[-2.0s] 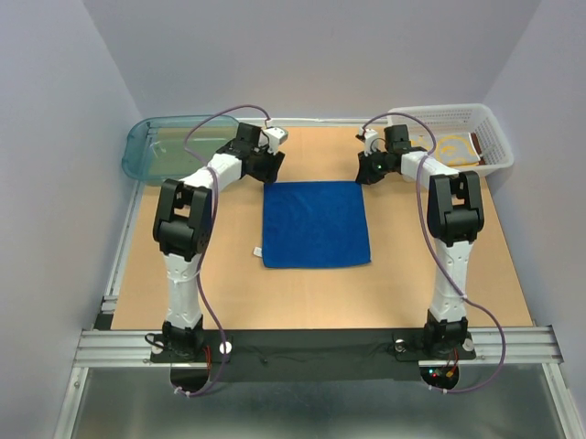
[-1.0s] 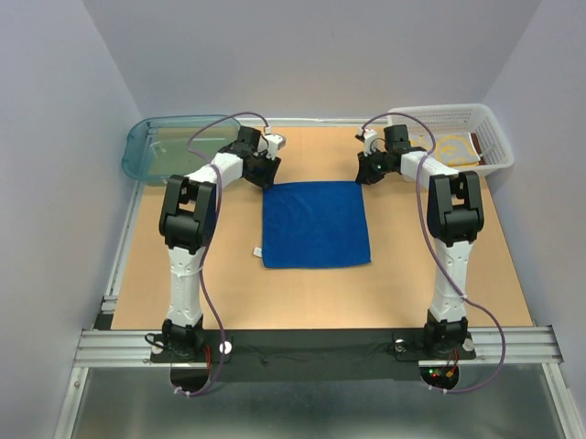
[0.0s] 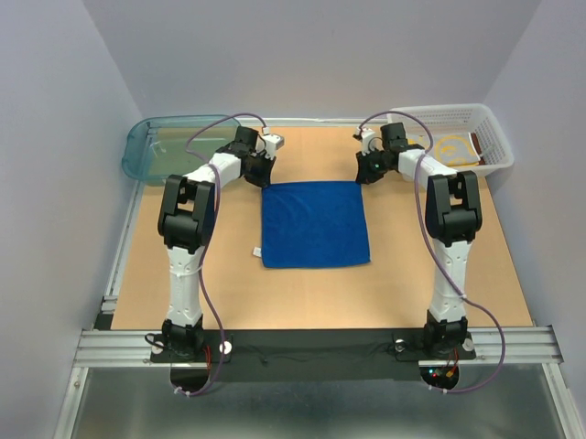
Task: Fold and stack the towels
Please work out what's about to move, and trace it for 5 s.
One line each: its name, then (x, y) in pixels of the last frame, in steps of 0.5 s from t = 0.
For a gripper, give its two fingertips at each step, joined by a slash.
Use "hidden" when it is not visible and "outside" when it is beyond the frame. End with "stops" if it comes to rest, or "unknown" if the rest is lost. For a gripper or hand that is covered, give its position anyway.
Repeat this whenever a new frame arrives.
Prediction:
blue towel: (314, 225) (314, 223) (313, 226) (313, 232) (314, 235) (315, 238) (315, 240) (316, 241) (314, 243) stops
robot's left gripper: (268, 184)/(268, 184) (266, 181)/(266, 181) (263, 184)/(263, 184) (266, 215)/(266, 215) (265, 226)/(265, 226) (265, 236)/(265, 236) (266, 238)/(266, 238) (267, 243)/(267, 243) (264, 247)/(264, 247) (253, 243)/(272, 244) (266, 241)/(280, 240)
robot's right gripper: (358, 181)/(358, 181) (358, 176)/(358, 176) (362, 179)/(362, 179) (366, 200)/(366, 200) (368, 221)/(368, 221) (368, 226)/(368, 226) (369, 223)/(369, 223) (370, 237)/(370, 237) (368, 239)/(368, 239) (362, 245)/(370, 245) (338, 246)/(345, 245)

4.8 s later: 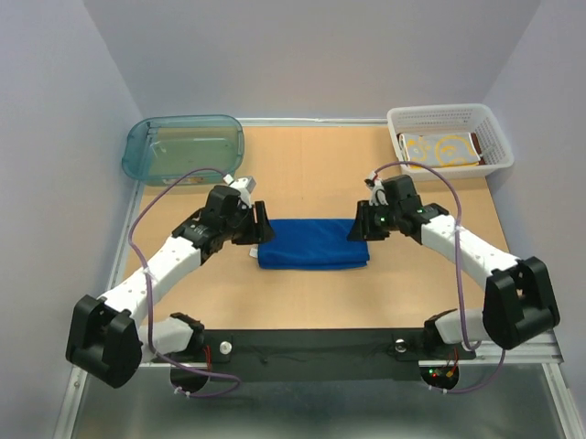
robot's left gripper: (257, 235)/(275, 234) (265, 265)/(272, 263) (255, 258)/(264, 254) (265, 252)/(274, 249) (253, 249)/(257, 247) (231, 217)/(258, 207) (333, 231)/(360, 244) (355, 253)/(371, 268) (353, 251)/(367, 265) (357, 251)/(358, 252) (350, 244)/(350, 244)
robot's right gripper: (347, 237)/(354, 237) (339, 264)/(347, 264) (347, 259)/(355, 259) (359, 264)/(366, 266) (358, 260)/(364, 263) (353, 228)/(376, 233) (394, 217)/(420, 231) (393, 230)/(417, 245) (389, 233)/(412, 248) (385, 233)/(407, 248) (370, 227)/(385, 244)

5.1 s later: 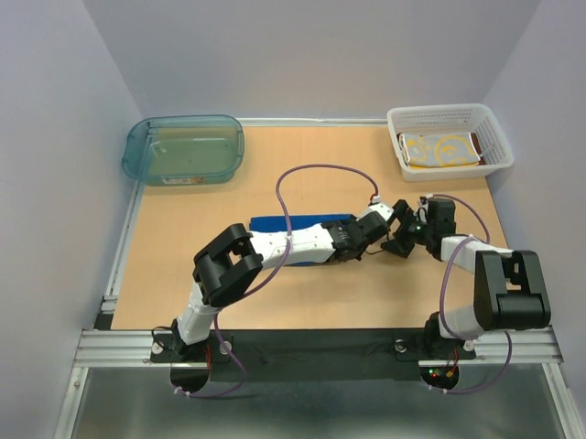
blue towel: (303, 241) (303, 241) (303, 241) (312, 230) (340, 194) (374, 166) (401, 145) (413, 136) (424, 132) (438, 143) (443, 145)
robot's left gripper: (351, 243)/(352, 243) (352, 244)/(352, 244) (352, 244)/(353, 245) (324, 222)/(352, 236) (225, 202)/(257, 204) (220, 208)/(251, 210) (219, 217)/(249, 219) (220, 221)/(249, 224) stops
robot's right gripper: (365, 225)/(378, 243) (340, 222)/(351, 240) (331, 229)/(335, 236) (341, 224)/(341, 224) (364, 169)/(364, 169) (404, 143)/(405, 143) (436, 124)/(437, 124) (451, 117)/(452, 117) (464, 115)/(465, 115) (471, 125)/(471, 125) (466, 138)/(487, 136)

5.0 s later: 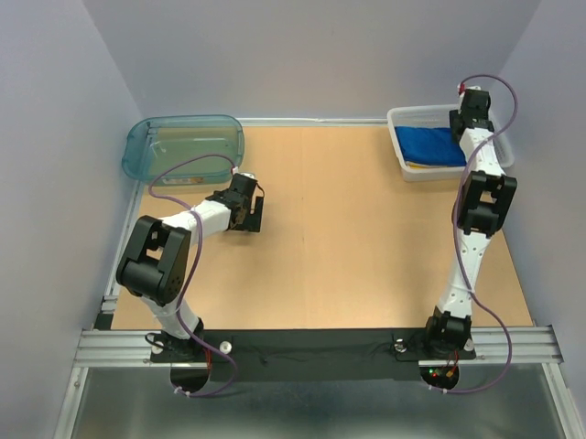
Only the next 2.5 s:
robot's left gripper: (222, 223)/(251, 226) (223, 219)/(252, 223) (183, 194)/(218, 186) (153, 218)/(184, 204) (156, 222)/(186, 208) unknown
robot's right gripper: (465, 138)/(484, 136) (475, 131)/(507, 135) (500, 129)/(536, 149) (473, 191)/(510, 207) (461, 206)/(497, 219) unknown

